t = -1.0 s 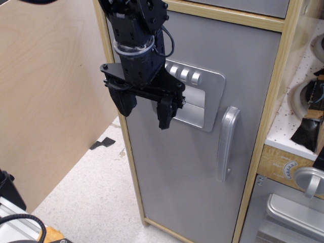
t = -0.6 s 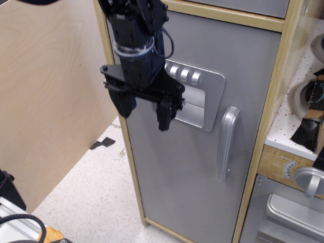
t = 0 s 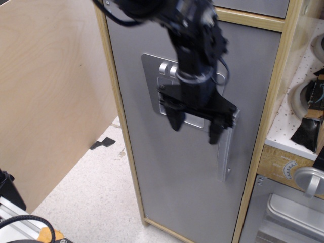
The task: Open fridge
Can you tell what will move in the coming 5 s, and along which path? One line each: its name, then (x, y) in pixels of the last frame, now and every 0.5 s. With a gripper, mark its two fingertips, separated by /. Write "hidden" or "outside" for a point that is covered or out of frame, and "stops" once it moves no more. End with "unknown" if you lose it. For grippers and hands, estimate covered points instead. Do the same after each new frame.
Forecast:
gray toy fridge door: (188, 124) (188, 124) (188, 124) (187, 126) (180, 133) (176, 136) (176, 136) (176, 136) (176, 136) (171, 138) (155, 147)
black robot gripper: (176, 131)/(213, 144) (202, 133)/(236, 143) (210, 137)/(234, 146) (212, 140)/(229, 146) (190, 160)/(209, 166) (181, 187)/(218, 199) (209, 206)/(252, 225) (232, 181)/(271, 203) (254, 157)/(289, 181) (223, 154)/(258, 177) (199, 179)/(239, 204)

